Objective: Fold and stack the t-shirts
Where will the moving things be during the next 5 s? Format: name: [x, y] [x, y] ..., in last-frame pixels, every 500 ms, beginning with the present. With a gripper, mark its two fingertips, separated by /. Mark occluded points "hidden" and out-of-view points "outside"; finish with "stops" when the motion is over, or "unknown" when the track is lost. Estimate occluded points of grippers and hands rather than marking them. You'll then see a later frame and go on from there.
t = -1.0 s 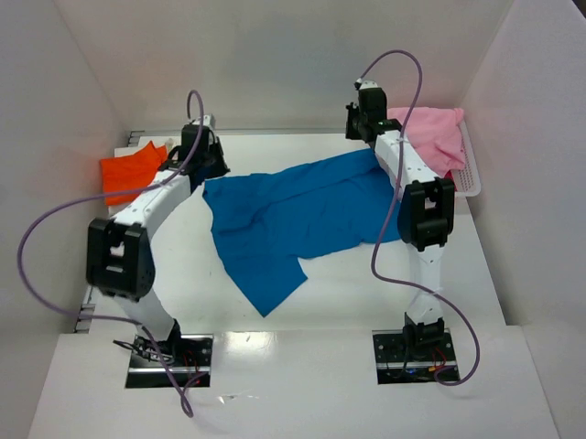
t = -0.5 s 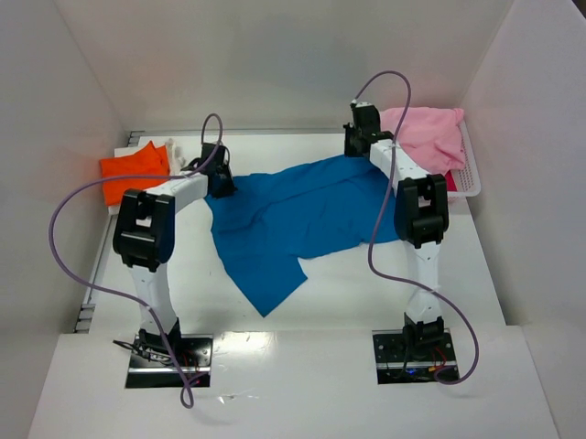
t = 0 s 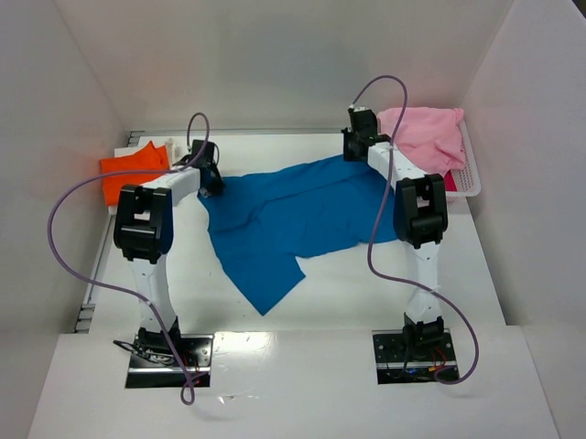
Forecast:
blue t-shirt: [293, 217] [276, 210] [272, 208] stops
robot's left gripper: [219, 193]/[219, 193] [205, 180]/[205, 180] [215, 167]/[215, 167] [206, 172]/[210, 172] [201, 172]/[201, 172] [206, 181]/[206, 181] [209, 181]/[209, 181] [210, 171]/[210, 171] [197, 167]/[212, 163] [175, 172]/[203, 165] [189, 251]/[216, 238]
robot's right gripper: [347, 157]/[349, 157] [348, 163]/[350, 163] [350, 166]/[353, 166] [352, 148]/[352, 148] [350, 160]/[350, 160] [350, 165]/[350, 165] [353, 169]/[353, 169] [359, 180]/[359, 180] [353, 158]/[371, 160] [359, 159]/[389, 167] [358, 205]/[386, 215]

